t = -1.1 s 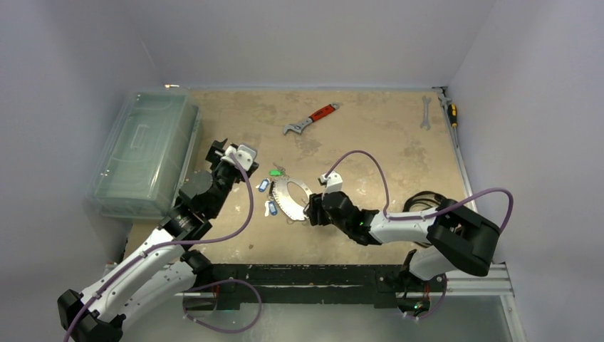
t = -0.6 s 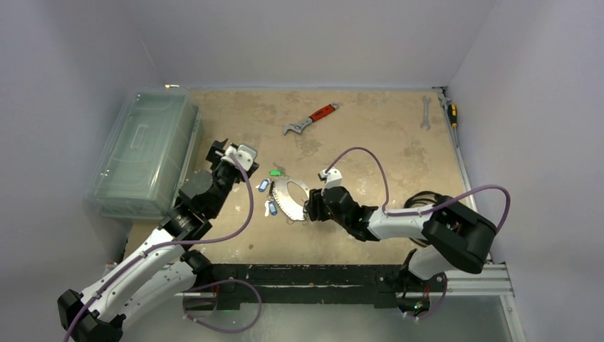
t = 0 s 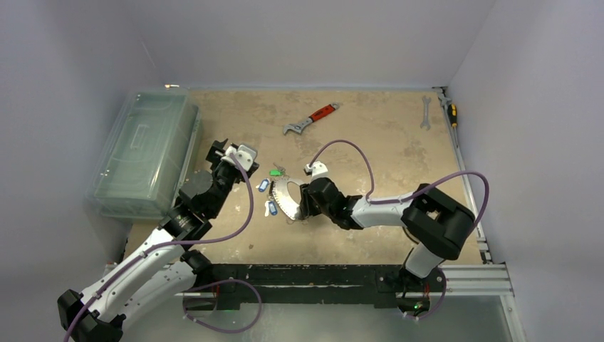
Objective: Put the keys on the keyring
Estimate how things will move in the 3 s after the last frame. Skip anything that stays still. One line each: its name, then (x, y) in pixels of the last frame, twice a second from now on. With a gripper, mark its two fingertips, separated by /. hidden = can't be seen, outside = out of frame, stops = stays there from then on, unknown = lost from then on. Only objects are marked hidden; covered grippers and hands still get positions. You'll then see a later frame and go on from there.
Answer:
robot's left gripper: (229, 139)/(249, 150) (228, 138)/(249, 150) (228, 138)/(249, 150) (228, 138)/(249, 150) (220, 136)/(250, 150) (224, 131)/(258, 138) (220, 128)/(255, 136)
robot's right gripper: (301, 203)/(309, 200) (306, 202)/(306, 202) (310, 212)/(310, 211) (313, 221)/(318, 218) (326, 195)/(349, 189) (350, 168)/(375, 166) (357, 170)/(382, 168)

